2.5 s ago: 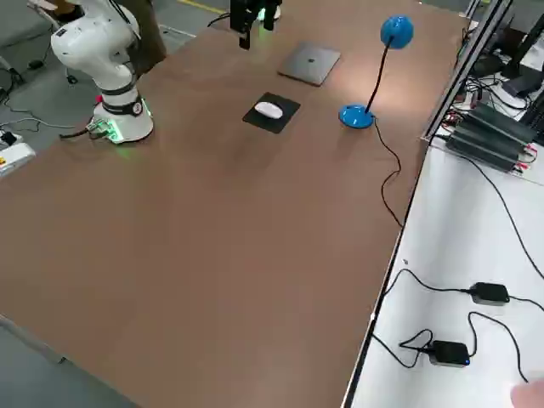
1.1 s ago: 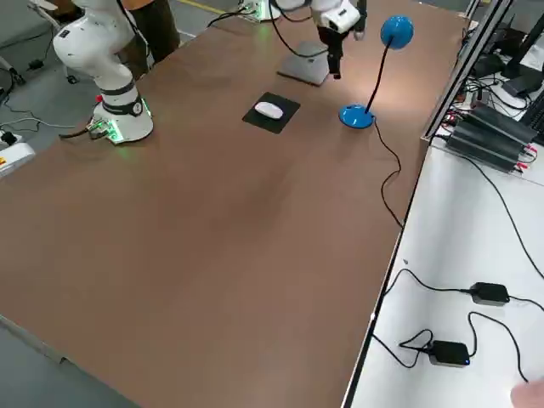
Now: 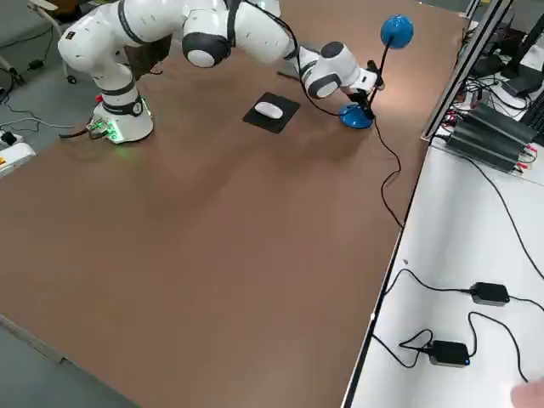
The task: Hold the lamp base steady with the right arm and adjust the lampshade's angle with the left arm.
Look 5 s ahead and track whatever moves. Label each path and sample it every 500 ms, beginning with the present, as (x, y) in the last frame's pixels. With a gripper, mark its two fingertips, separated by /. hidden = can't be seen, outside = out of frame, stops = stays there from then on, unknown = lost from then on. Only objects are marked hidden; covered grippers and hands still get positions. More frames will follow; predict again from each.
robot's left gripper: outside outside outside (386, 3)/(411, 7) (387, 5)/(412, 8) (384, 15)/(408, 19) (385, 19)/(410, 22) (382, 27)/(406, 32) (383, 31)/(406, 35) stops

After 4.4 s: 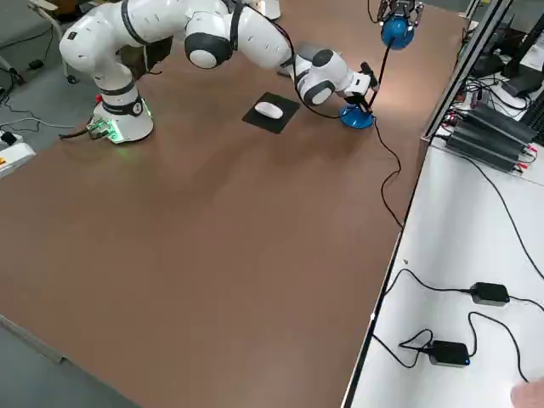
blue lampshade: (398, 32) (397, 32) (396, 32) (394, 31) (392, 31) (389, 30) (386, 29) (383, 29) stops
robot's left gripper: (383, 33)/(404, 36) (386, 33)/(403, 36) (387, 34)/(402, 36) (387, 33)/(402, 36) (388, 33)/(402, 37) (388, 33)/(400, 38) (388, 32)/(398, 38) (387, 32)/(395, 38) (383, 25)/(394, 36) (389, 0)/(403, 13) outside

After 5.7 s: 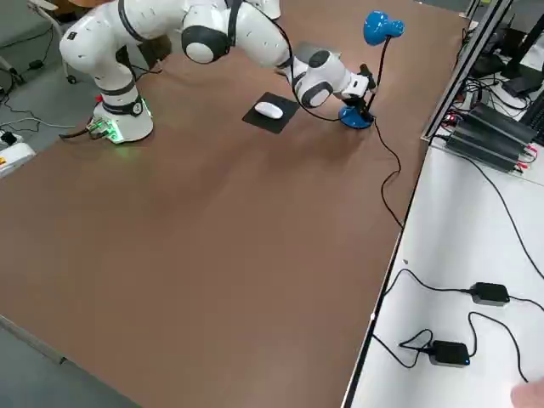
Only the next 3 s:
robot's right gripper: (371, 120)/(364, 104) (353, 118)/(347, 102) (353, 118)/(350, 100) (349, 102)/(358, 84) (283, 79)/(307, 64) (246, 63)/(273, 48) (242, 63)/(267, 47)

